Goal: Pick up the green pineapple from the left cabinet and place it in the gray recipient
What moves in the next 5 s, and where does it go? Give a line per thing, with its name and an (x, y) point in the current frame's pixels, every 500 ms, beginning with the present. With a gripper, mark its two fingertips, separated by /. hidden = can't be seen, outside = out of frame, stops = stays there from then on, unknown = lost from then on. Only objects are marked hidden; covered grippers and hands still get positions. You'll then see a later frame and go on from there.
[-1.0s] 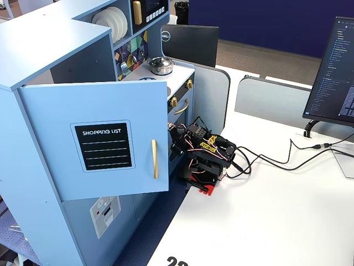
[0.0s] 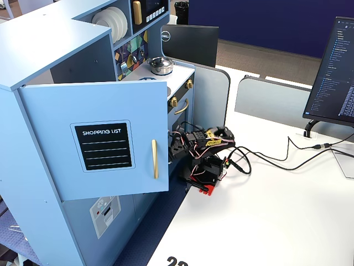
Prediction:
green toy pineapple: hidden hidden hidden hidden hidden hidden hidden (134, 83) (126, 85) hidden hidden
black robot gripper: (158, 167)/(156, 163) (143, 156)/(140, 144) (129, 147)/(127, 134) (118, 149)/(117, 137) (116, 149)/(115, 142) (136, 131)/(136, 124) (142, 105)/(143, 99) (134, 90)/(137, 83) (124, 93)/(128, 85) (139, 92)/(145, 80) (156, 145)/(156, 140)

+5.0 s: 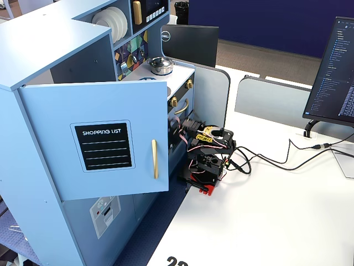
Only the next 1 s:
black robot gripper: (156, 145)/(156, 140) (162, 151)/(162, 148) (168, 158)/(167, 155)

